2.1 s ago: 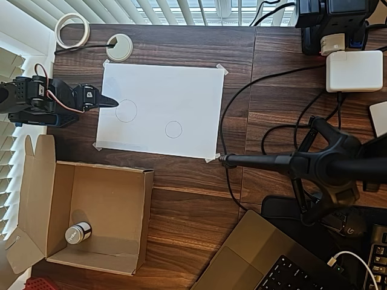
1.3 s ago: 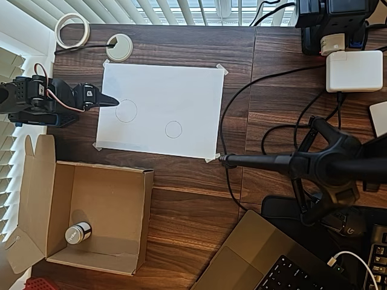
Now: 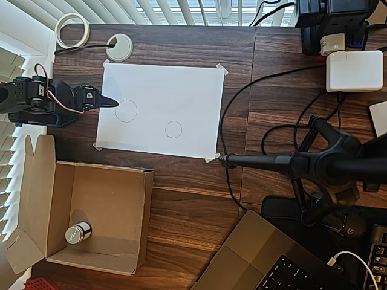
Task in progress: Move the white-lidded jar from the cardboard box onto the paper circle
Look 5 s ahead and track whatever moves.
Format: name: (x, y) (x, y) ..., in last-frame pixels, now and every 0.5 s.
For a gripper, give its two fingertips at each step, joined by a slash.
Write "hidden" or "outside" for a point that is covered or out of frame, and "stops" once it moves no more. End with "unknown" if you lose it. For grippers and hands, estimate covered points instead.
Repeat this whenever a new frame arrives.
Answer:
gripper: (118, 105)/(119, 105) (119, 105)/(128, 102) (119, 110)/(126, 98) (111, 151)/(122, 136) (82, 219)/(101, 210) (62, 247)/(83, 241) (63, 253)/(88, 246) (63, 250)/(88, 242) (72, 245)/(96, 236) (73, 245)/(94, 236) (74, 242)/(91, 234)

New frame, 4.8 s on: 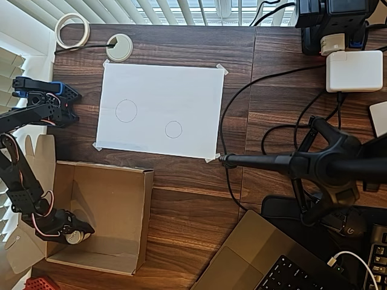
small white-lidded jar: (78, 233) (77, 234) (75, 243) (88, 238) (119, 210) (140, 175) (160, 140) (169, 127) stops
gripper: (73, 243)/(92, 235) (74, 242)/(88, 236) (77, 246)/(92, 240) (77, 263)/(93, 257) (143, 192)/(154, 177) (171, 129)/(176, 111) (179, 138)/(182, 122) (175, 137)/(178, 122) (176, 137)/(178, 122) (177, 138)/(180, 122) (179, 138)/(182, 122)

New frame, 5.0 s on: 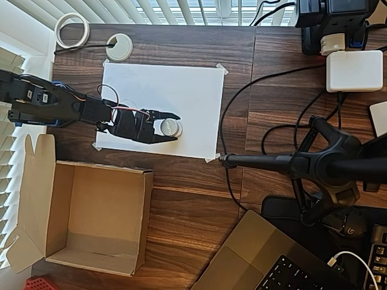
gripper: (179, 138)/(182, 122) (178, 140)/(182, 121) (166, 131)/(172, 108) (143, 110)/(143, 95) (129, 108)/(129, 108) (119, 108)/(119, 108) stops

